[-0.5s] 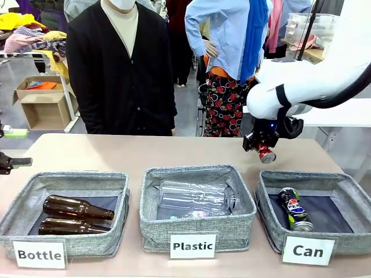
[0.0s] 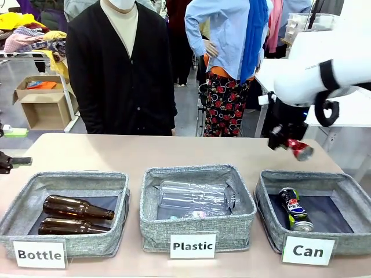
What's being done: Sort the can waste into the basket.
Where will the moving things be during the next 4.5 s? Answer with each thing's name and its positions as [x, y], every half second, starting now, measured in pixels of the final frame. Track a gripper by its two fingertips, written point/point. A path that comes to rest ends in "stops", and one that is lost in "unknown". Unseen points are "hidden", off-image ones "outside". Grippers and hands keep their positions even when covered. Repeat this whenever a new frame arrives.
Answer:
crushed red can: [295, 147] [312, 162] [329, 177] [330, 194] [326, 211] stops
robot's right gripper: [282, 151]/[282, 151] [316, 184]/[316, 184] [319, 191]/[319, 191] [317, 179]/[318, 196] [317, 180]/[317, 196] [313, 178]/[311, 195] [298, 167]/[295, 162] [294, 144]/[305, 121] [294, 149]/[302, 128] [295, 149]/[303, 128]

